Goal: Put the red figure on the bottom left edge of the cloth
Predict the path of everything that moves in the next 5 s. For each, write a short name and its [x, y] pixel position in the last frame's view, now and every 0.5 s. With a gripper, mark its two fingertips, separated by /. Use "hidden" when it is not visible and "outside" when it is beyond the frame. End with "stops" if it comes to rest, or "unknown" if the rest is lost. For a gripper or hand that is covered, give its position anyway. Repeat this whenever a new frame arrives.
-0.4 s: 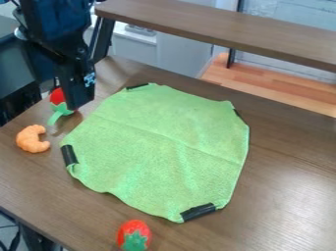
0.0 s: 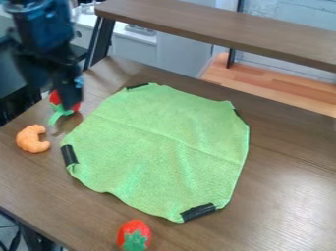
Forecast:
red toy radish with green stem: [64, 104] [64, 104] [64, 104] [64, 104] [64, 104] [65, 104] [66, 104] [67, 100] [74, 97] [84, 111] [91, 136]
robot gripper: [34, 90]/[72, 106] [34, 88]/[69, 102] [34, 86]/[67, 97] [35, 83]/[64, 93] [39, 88]/[66, 95] [45, 94]/[70, 99] [50, 100]/[74, 104] [52, 97]/[75, 99] [58, 94]/[81, 96] [66, 106]/[91, 110] [72, 128]/[99, 135]

